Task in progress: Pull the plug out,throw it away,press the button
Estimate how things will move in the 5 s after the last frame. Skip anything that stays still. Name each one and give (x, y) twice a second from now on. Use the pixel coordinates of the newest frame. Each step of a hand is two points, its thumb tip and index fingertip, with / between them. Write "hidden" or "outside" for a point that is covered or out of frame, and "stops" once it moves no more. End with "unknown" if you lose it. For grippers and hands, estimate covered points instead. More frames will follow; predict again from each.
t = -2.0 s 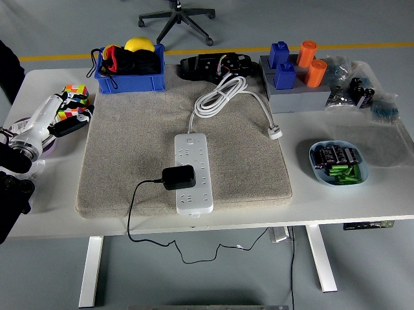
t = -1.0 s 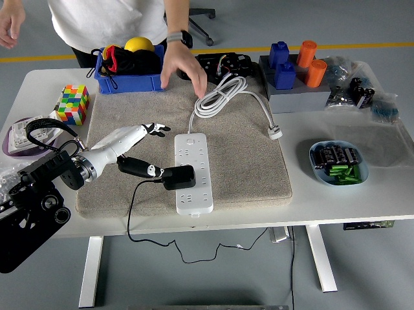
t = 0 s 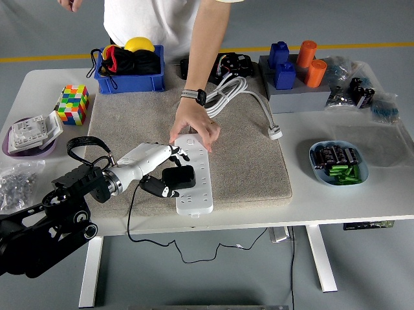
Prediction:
black power adapter plug: (179, 177) (179, 177) (180, 176) (182, 169) (158, 146) (148, 152) (144, 154) (138, 156) stops
white and black robot hand: (179, 194)/(189, 160) (183, 190)/(191, 163) (185, 189)/(191, 163) (188, 181)/(193, 156) (164, 157)/(166, 134) (155, 162)/(157, 140) (151, 163)/(154, 136) (151, 161)/(159, 121) (169, 144)/(177, 132) (181, 137)/(190, 141) (184, 134)/(193, 139)
human hand with wristwatch on the right: (171, 143)/(210, 152) (171, 143)/(210, 152) (171, 142)/(211, 152) (171, 140)/(210, 152) (171, 141)/(210, 152) (177, 133)/(210, 149) (186, 133)/(209, 146) stops
human hand on the left: (74, 11)/(71, 11) (72, 14)/(69, 14) (73, 16)/(71, 16) (75, 17)/(72, 18) (80, 19)/(77, 19) (82, 20)/(79, 21) (83, 23)/(80, 24) (85, 25)/(83, 26) stops

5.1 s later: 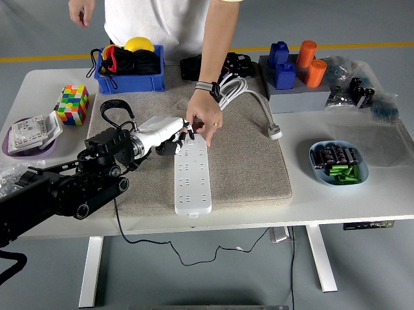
white and black robot hand: (184, 134)/(193, 139) (183, 137)/(192, 142) (182, 138)/(192, 143) (181, 138)/(191, 143) (179, 123)/(190, 126) (146, 107)/(150, 95) (113, 114)/(103, 91) (88, 109)/(75, 96) (83, 112)/(69, 100) (85, 113)/(72, 101) (91, 110)/(78, 97)
human hand with wristwatch on the right: (186, 132)/(209, 146) (186, 132)/(209, 146) (186, 132)/(209, 146) (185, 132)/(208, 146) (185, 133)/(209, 146) (175, 108)/(198, 117) (97, 48)/(112, 51) (3, 14)/(9, 18) outside outside outside

